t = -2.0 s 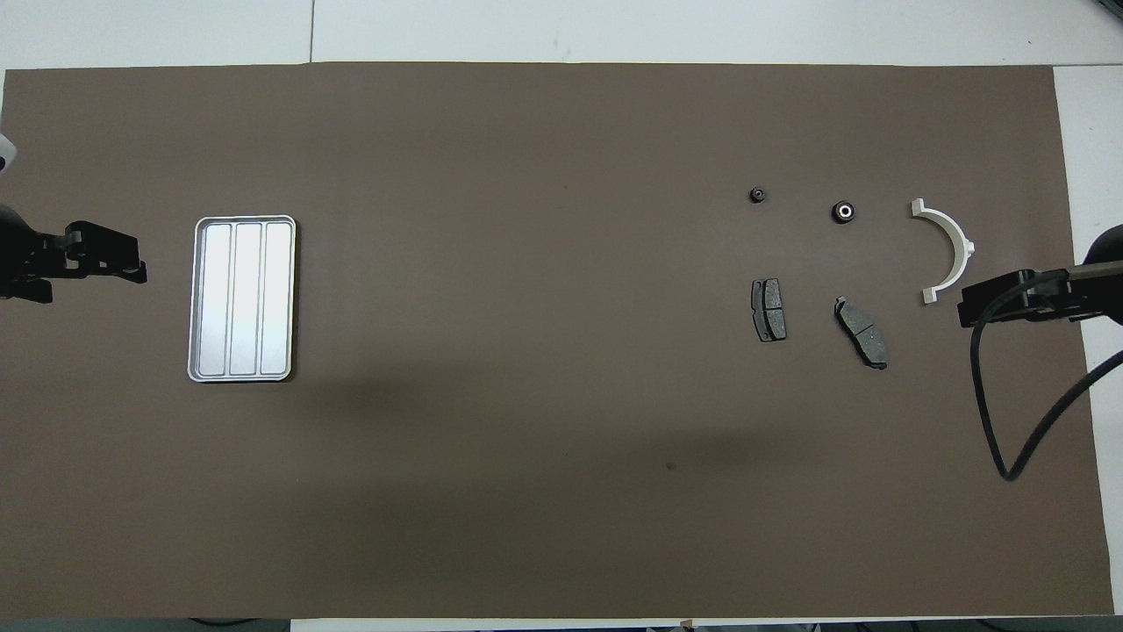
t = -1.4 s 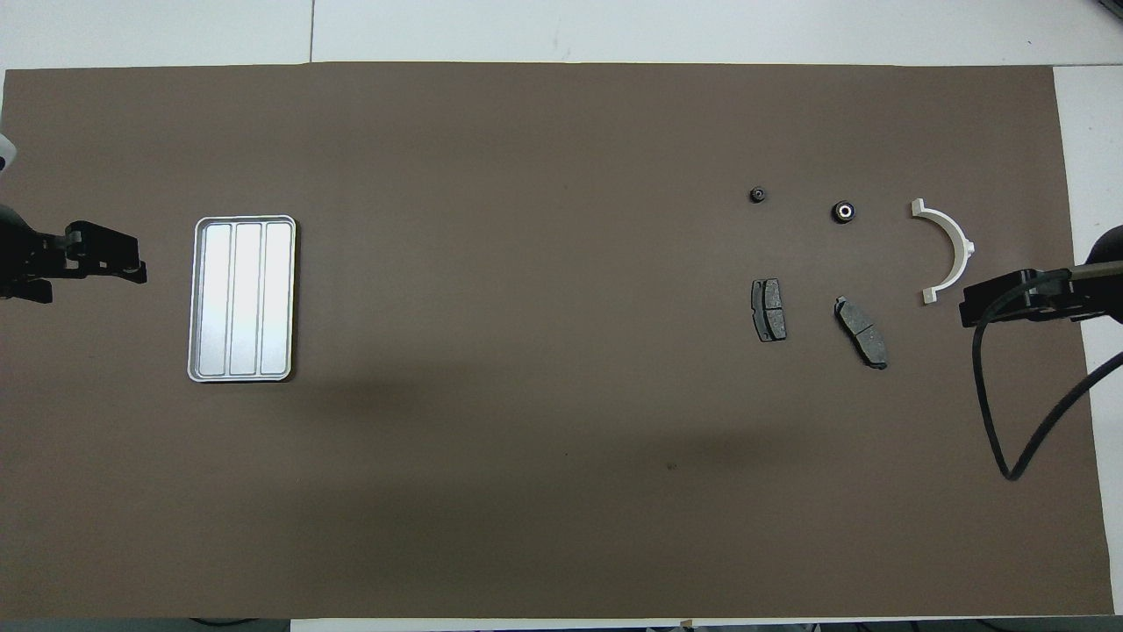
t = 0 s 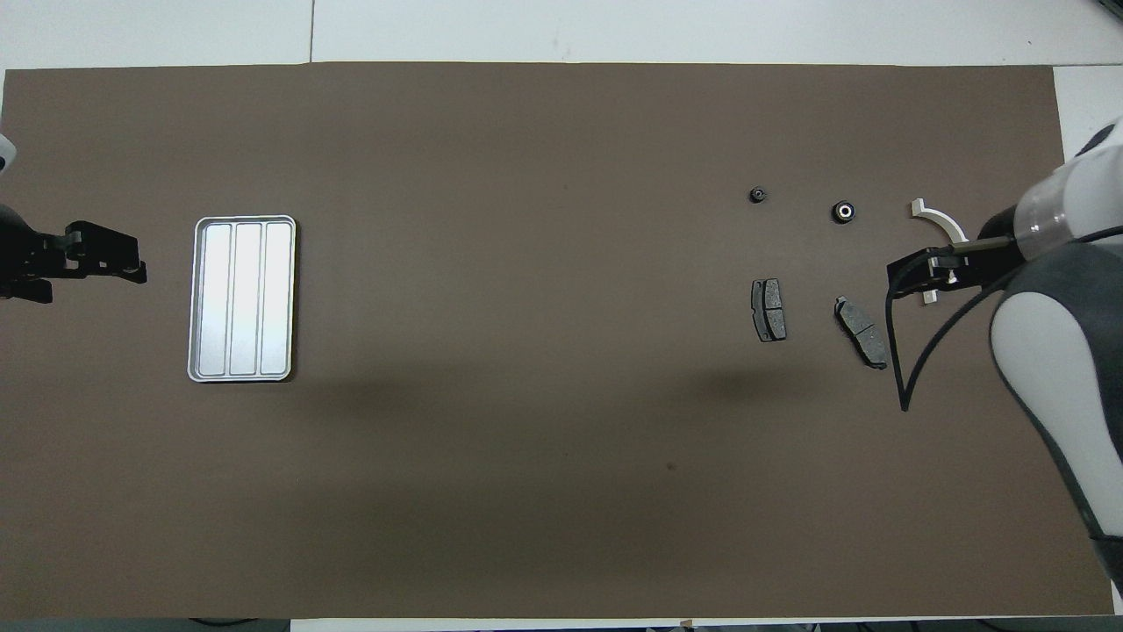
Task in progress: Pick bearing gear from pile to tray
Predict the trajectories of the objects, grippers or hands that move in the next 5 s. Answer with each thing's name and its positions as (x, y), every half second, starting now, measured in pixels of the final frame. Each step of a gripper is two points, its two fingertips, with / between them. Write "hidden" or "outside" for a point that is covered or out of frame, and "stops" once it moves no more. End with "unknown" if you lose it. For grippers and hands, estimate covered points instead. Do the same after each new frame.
robot's right gripper: (985, 284)/(899, 289) (864, 252)/(794, 251) (816, 238)/(753, 232) (795, 227)/(736, 219) (795, 206)/(735, 199) (794, 203)/(740, 195) (788, 203)/(740, 195) (782, 199)/(751, 193) (774, 194)/(759, 191) (774, 195)/(759, 191) (790, 200)/(773, 196)

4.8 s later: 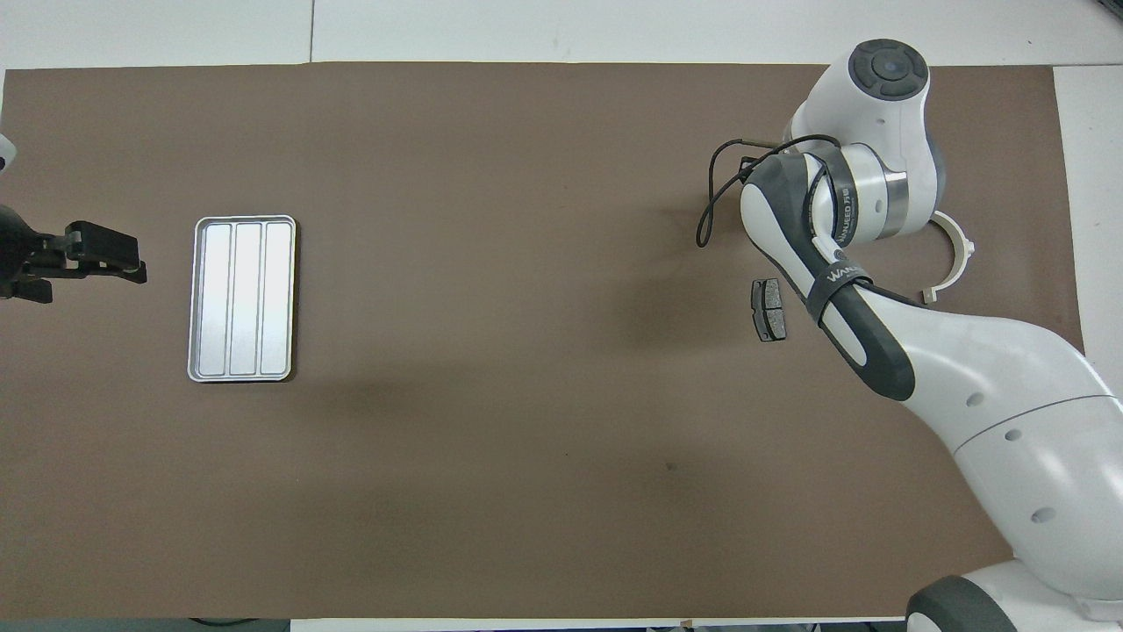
robot's left gripper: (134, 271)/(44, 290) (134, 271)/(44, 290) (134, 271)/(44, 290) (134, 271)/(44, 290) (134, 271)/(44, 290) (134, 271)/(44, 290) (134, 271)/(45, 290) (193, 250)/(106, 269) (443, 253)/(373, 280) (524, 282)/(468, 307) (534, 299)/(479, 323)
robot's right gripper: (777, 202)/(761, 198) (753, 228)/(733, 224) (573, 303)/(554, 292) (517, 323)/(503, 313) (514, 327)/(501, 318) (528, 335)/(500, 315) (632, 266)/(569, 235) (879, 198)/(799, 202) (908, 213)/(840, 220) (890, 224)/(827, 226) (877, 220)/(816, 219)

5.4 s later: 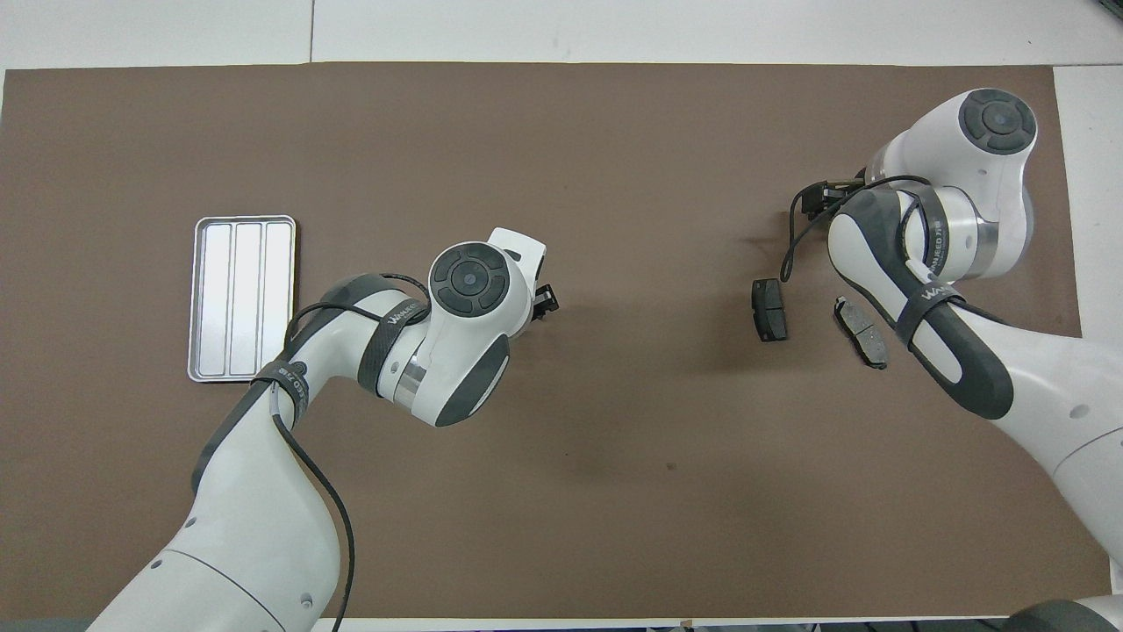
small black bearing gear: hidden hidden (411, 290) (270, 295) (240, 310) (240, 325) (240, 341) stops
robot's left gripper: (533, 309)/(483, 331) (511, 317)/(497, 323) (444, 304)/(429, 310) (256, 297)/(239, 297) (245, 324)/(229, 323) (242, 336)/(227, 335) (253, 341)/(215, 338) (254, 303)/(190, 302) (280, 288)/(215, 292) stops
robot's right gripper: (872, 213)/(813, 211) (874, 209)/(816, 206) (872, 213)/(824, 210) (860, 218)/(834, 216) (861, 222)/(835, 219) (862, 225)/(835, 223) (841, 225)/(810, 222) (697, 277)/(668, 264) (592, 312)/(566, 294) (543, 328)/(521, 311) (538, 325)/(517, 308)

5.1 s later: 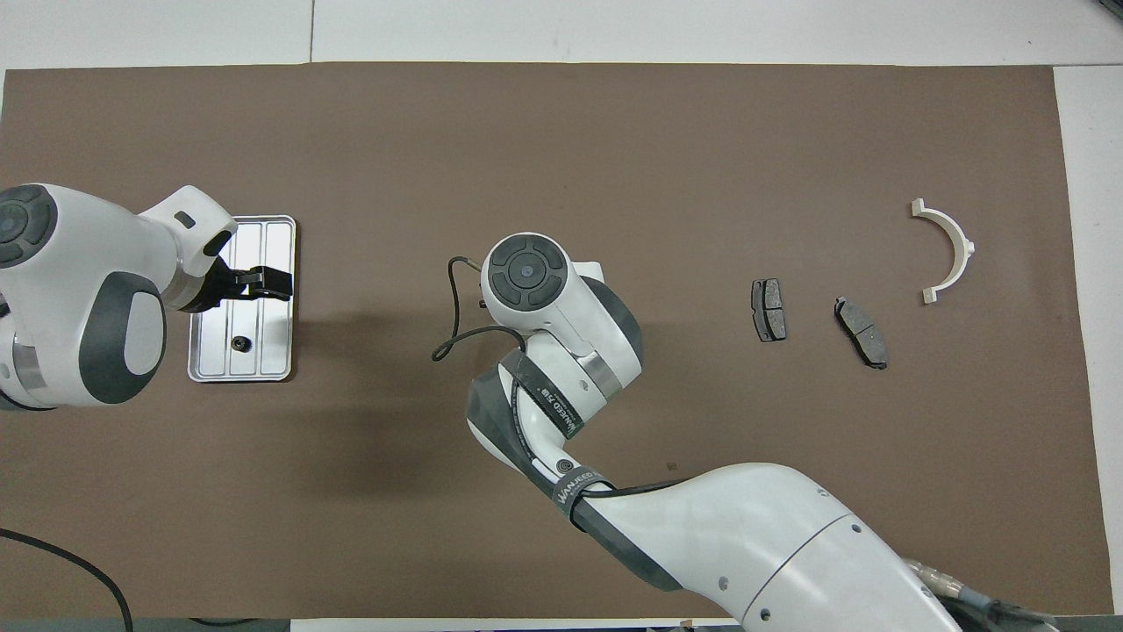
larger bearing gear with silver centre: hidden hidden hidden (528, 318) hidden hidden hidden hidden (328, 260) (272, 266) (245, 272)
robot's left gripper: (280, 289)/(216, 295) (281, 289)/(216, 296) (340, 280)/(277, 294) (470, 307)/(411, 330) (551, 295)/(497, 321) (544, 298)/(500, 320) (552, 306)/(509, 327) (532, 304)/(512, 315) (371, 272)/(346, 279) (245, 271)/(220, 271) (246, 272)/(222, 271)
robot's right gripper: (539, 325)/(518, 309) (545, 327)/(516, 304) (579, 310)/(530, 270) (650, 264)/(591, 228) (719, 237)/(653, 214) (814, 208)/(741, 202) (938, 227)/(853, 234) (1041, 270)/(942, 274) (1037, 285)/(937, 289) stops

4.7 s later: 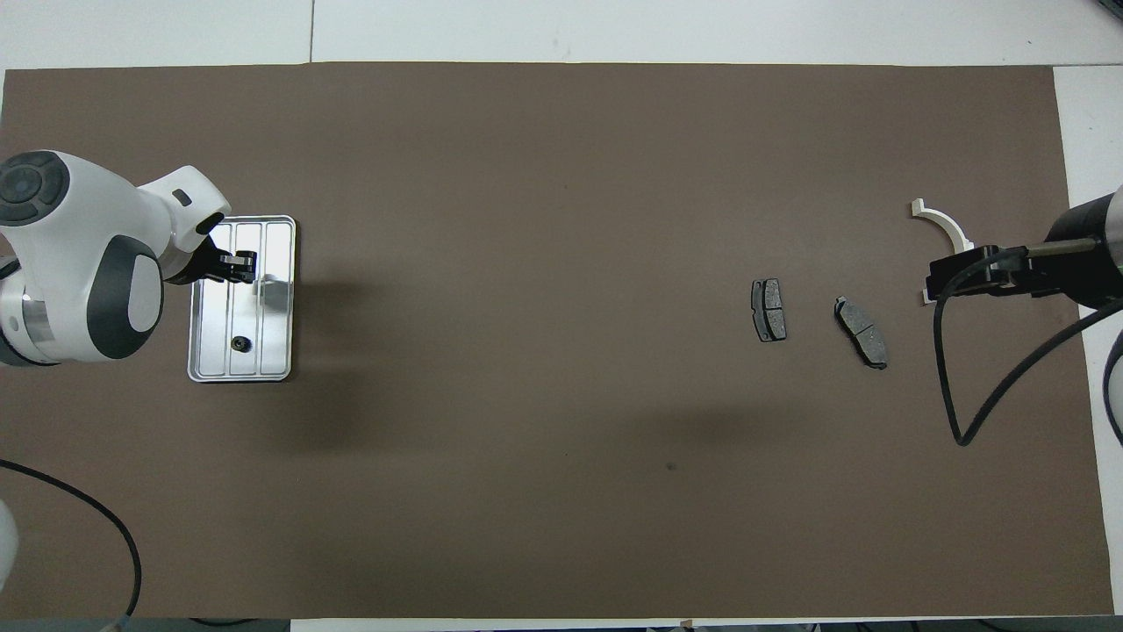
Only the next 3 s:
robot's left gripper: (244, 272)/(220, 271) (248, 273)/(224, 273) (259, 276)/(222, 276) (158, 270)/(80, 274) (104, 270)/(15, 274) (95, 266)/(2, 270) (102, 263)/(8, 264)

